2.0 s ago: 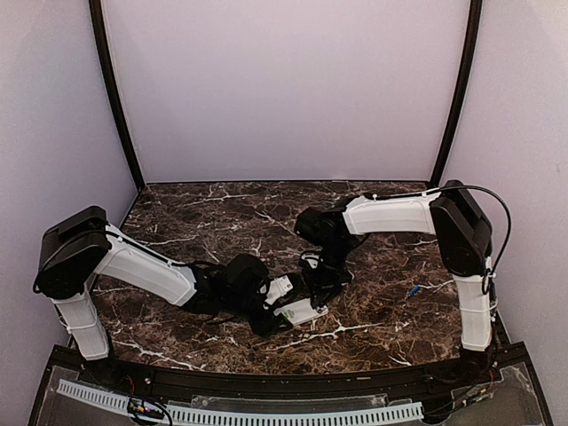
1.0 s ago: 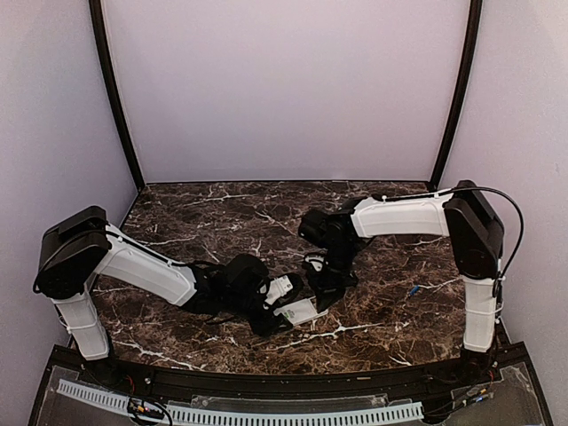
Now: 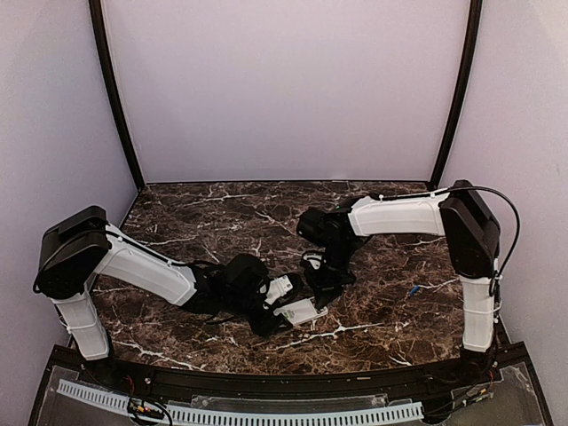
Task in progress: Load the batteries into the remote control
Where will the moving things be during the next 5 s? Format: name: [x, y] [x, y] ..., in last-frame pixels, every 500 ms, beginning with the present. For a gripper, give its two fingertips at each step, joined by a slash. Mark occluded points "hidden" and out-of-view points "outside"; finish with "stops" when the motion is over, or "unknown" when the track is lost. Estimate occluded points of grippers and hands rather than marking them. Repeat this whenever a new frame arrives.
robot's left gripper: [281, 309]/[290, 327] [281, 309]/[290, 327] [281, 308]/[290, 327] [280, 307]/[291, 329] [297, 297]/[311, 322] [302, 296]/[316, 319] [298, 297]/[311, 322] [296, 298]/[309, 323] [287, 302]/[301, 328] [284, 304]/[297, 330] [282, 305]/[294, 329]
robot's right gripper: [317, 308]/[318, 308] [314, 307]/[317, 307] [314, 308]/[316, 307] [314, 307]/[316, 307] [314, 308]/[316, 308] [312, 307]/[318, 307] [311, 307]/[318, 306] [311, 307]/[319, 305] [312, 308]/[320, 306] [312, 304]/[320, 302] [326, 314]/[331, 314]

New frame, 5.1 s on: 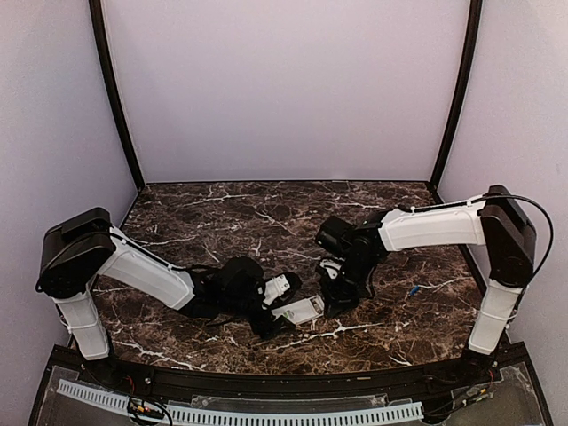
robot's right gripper: [326, 317]/[331, 316] [320, 315]/[322, 315] [319, 315]/[321, 315] [320, 314]/[322, 314] [321, 312]/[322, 312] [322, 311]/[328, 310] [314, 304]/[319, 303] [316, 305]/[318, 304] [316, 307]/[318, 306] [313, 307]/[319, 305] [313, 300]/[321, 297]

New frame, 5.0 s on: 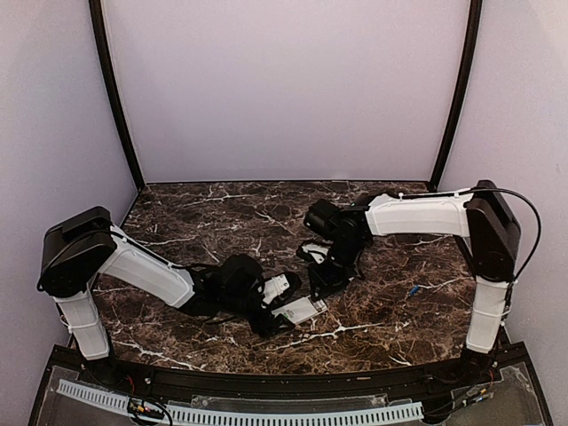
robot's right gripper: [313, 300]/[321, 297] [320, 276]/[321, 261] [331, 316]/[326, 303] [320, 313]/[318, 306] stops

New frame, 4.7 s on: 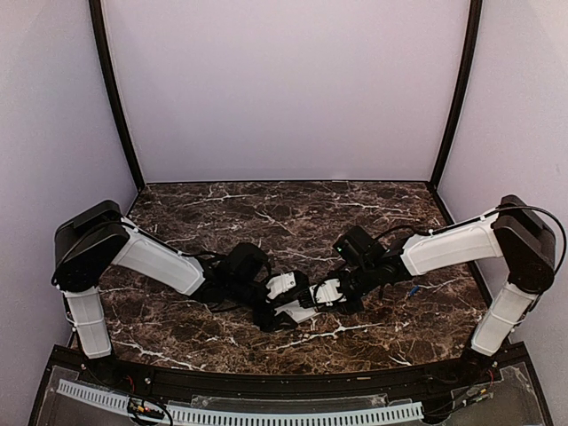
robot's left gripper: [290, 302]/[295, 326] [290, 301]/[295, 326] [290, 300]/[296, 325] [289, 300]/[296, 323] [289, 300]/[297, 323] [274, 296]/[285, 321] [259, 293]/[276, 317] [254, 297]/[272, 321] [254, 303]/[272, 328] stops
robot's right gripper: [320, 310]/[319, 306] [319, 308]/[318, 306] [318, 306]/[317, 304] [316, 304]/[314, 302] [317, 298]/[316, 294] [325, 232]/[328, 228] [325, 262]/[330, 261] [318, 303]/[325, 302] [314, 314]/[320, 313] [315, 311]/[320, 310] [317, 310]/[319, 309]

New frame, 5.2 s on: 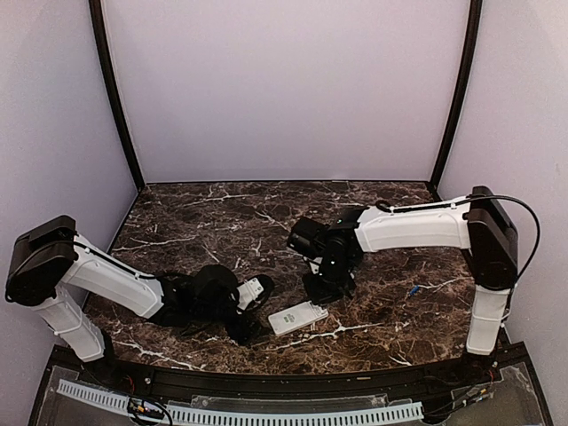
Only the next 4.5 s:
robot's left gripper: [254, 304]/[271, 330] [263, 310]/[277, 340] [273, 307]/[286, 334] [274, 309]/[285, 331] stops
robot's right gripper: [321, 302]/[322, 302] [324, 303]/[325, 303] [320, 310]/[322, 310] [319, 311]/[321, 311] [313, 309]/[320, 308] [314, 307]/[321, 305] [327, 313]/[333, 312] [322, 314]/[327, 314] stops

